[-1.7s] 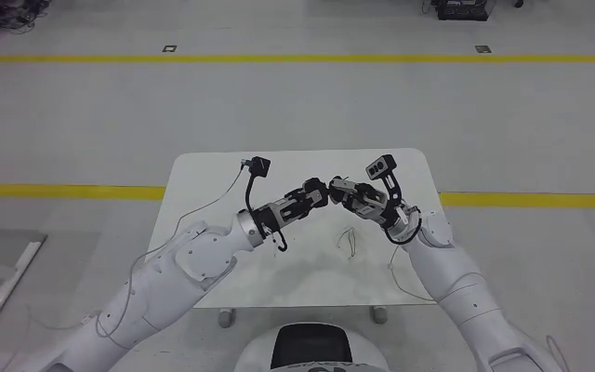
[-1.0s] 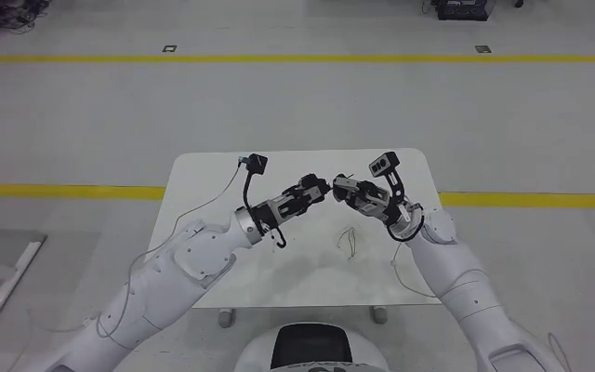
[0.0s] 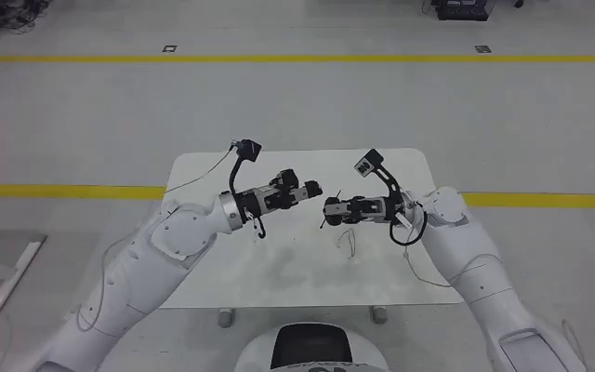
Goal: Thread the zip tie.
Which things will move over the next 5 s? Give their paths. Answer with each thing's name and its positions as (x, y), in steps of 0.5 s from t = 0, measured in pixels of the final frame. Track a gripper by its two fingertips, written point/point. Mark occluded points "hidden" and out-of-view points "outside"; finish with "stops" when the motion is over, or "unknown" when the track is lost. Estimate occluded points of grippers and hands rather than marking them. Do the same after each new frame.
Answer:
black zip tie: (330, 209) (321, 217) (314, 221) (311, 223) (311, 223) stops
robot's left gripper: (296, 180)/(319, 190) (300, 177)/(323, 190) (297, 178)/(318, 192) (300, 183)/(323, 197) (304, 185)/(324, 198) (314, 192)/(318, 194) (315, 194)/(322, 198) (317, 194)/(322, 198) (319, 194)/(323, 196) (322, 198)/(324, 200) (322, 199)/(322, 199)
robot's right gripper: (323, 212)/(323, 212) (313, 223)/(313, 223) (307, 226)/(307, 226) (302, 226)/(302, 226) (303, 227)/(302, 227) (303, 228)/(303, 228) (303, 229)/(303, 229) (301, 228)/(301, 228) stops

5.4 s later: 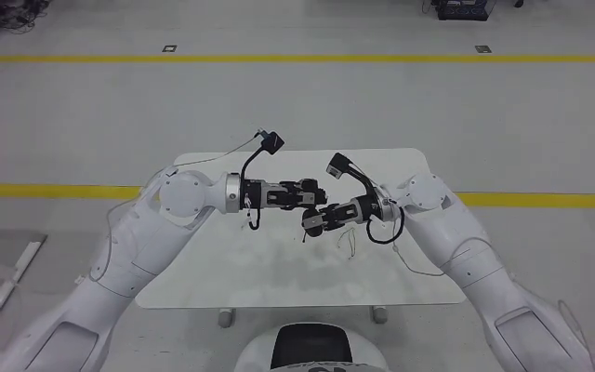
black zip tie: (310, 220) (310, 222) (310, 223) (310, 224) (309, 217) (307, 208) (306, 199) (299, 177) (298, 169) (302, 165) (303, 163)
robot's left gripper: (319, 194)/(326, 199) (321, 200)/(324, 202) (321, 202)/(322, 202) (321, 201)/(321, 201) (321, 201)/(321, 201) (313, 185)/(313, 185) (308, 178)/(308, 178) (288, 152)/(288, 152) (287, 149)/(287, 149) (291, 151)/(291, 151) (290, 155)/(290, 154)
robot's right gripper: (302, 226)/(302, 226) (303, 227)/(303, 227) (303, 226)/(303, 227) (304, 228)/(304, 228) (305, 228)/(304, 229) (322, 220)/(314, 225) (335, 213)/(323, 220) (352, 205)/(331, 208) (357, 188)/(335, 195) (355, 168)/(338, 178) (343, 169)/(330, 180)

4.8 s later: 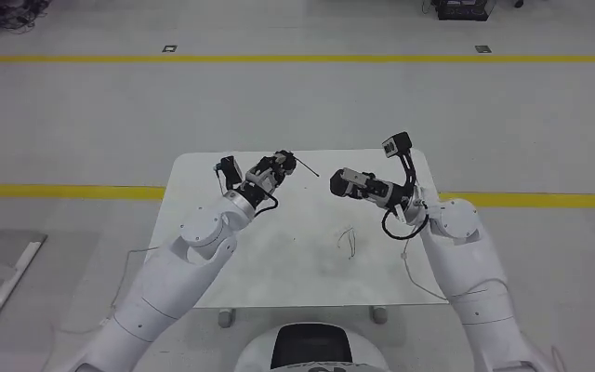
black zip tie: (303, 164) (303, 162) (304, 163) (305, 164) (312, 165) (325, 167) (329, 176) (318, 183) (314, 188) stops
robot's left gripper: (290, 153)/(290, 153) (292, 155)/(291, 154) (294, 156)/(294, 155) (293, 157)/(293, 157) (292, 158)/(292, 157) (290, 176)/(276, 138) (311, 192)/(308, 148) (320, 207)/(314, 158) (309, 211)/(312, 163) (314, 210)/(313, 158) (316, 205)/(313, 154)
robot's right gripper: (345, 172)/(332, 181) (336, 165)/(327, 175) (324, 169)/(320, 175) (320, 171)/(318, 174) (322, 173)/(322, 173) (334, 171)/(333, 172) (342, 183)/(342, 183) (334, 186)/(333, 186) (333, 189)/(332, 190) stops

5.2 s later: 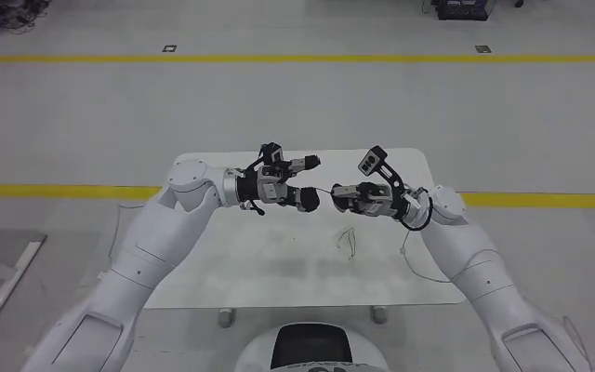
black zip tie: (317, 189) (319, 184) (319, 192) (318, 194) (320, 197) (320, 202) (319, 207) stops
robot's left gripper: (317, 203)/(315, 158) (323, 184)/(323, 183) (319, 196)/(320, 168) (322, 199)/(323, 177) (324, 199)/(324, 180) (327, 207)/(328, 192) (329, 208)/(329, 196) (330, 206)/(330, 205) (330, 212)/(331, 205) stops
robot's right gripper: (331, 193)/(331, 193) (329, 197)/(329, 198) (333, 197)/(333, 198) (332, 200)/(332, 200) (336, 200)/(336, 200) (336, 205)/(336, 206) stops

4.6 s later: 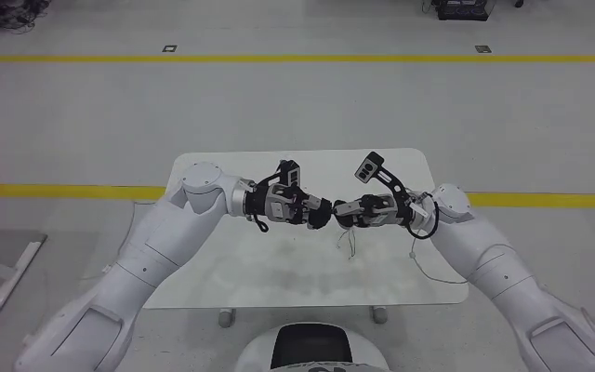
black zip tie: (318, 210) (318, 210) (317, 210) (316, 210) (315, 209) (314, 207) (311, 201) (306, 200) stops
robot's left gripper: (332, 215)/(332, 209) (332, 216)/(333, 210) (333, 215)/(333, 211) (333, 214)/(333, 213) (332, 213)/(332, 213) (331, 211)/(331, 210) (331, 201)/(331, 201) (321, 201)/(321, 201) stops
robot's right gripper: (334, 212)/(334, 213) (335, 210)/(335, 210) (334, 211)/(333, 212) (332, 212)/(332, 213) (331, 212)/(331, 213) (354, 193)/(334, 218) (369, 183)/(338, 217) stops

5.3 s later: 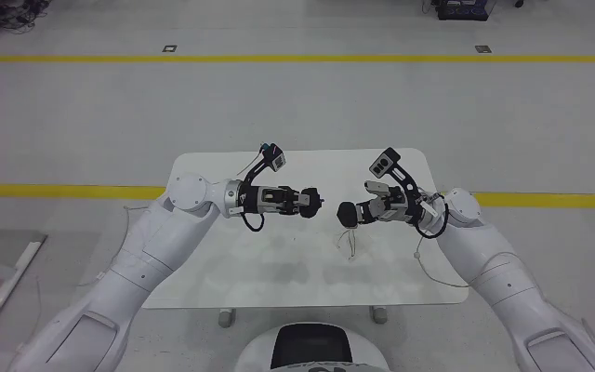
black zip tie: (304, 200) (290, 193) (277, 191) (270, 192) (264, 193) stops
robot's left gripper: (321, 202)/(321, 202) (307, 195)/(307, 194) (281, 193)/(281, 193) stops
robot's right gripper: (369, 183)/(338, 217) (369, 183)/(338, 217) (369, 183)/(338, 217) (350, 180)/(357, 197) (339, 189)/(358, 198) (329, 198)/(364, 204) (327, 206)/(362, 213) (325, 204)/(364, 209) (328, 205)/(370, 206) (328, 205)/(371, 206) (333, 204)/(377, 204)

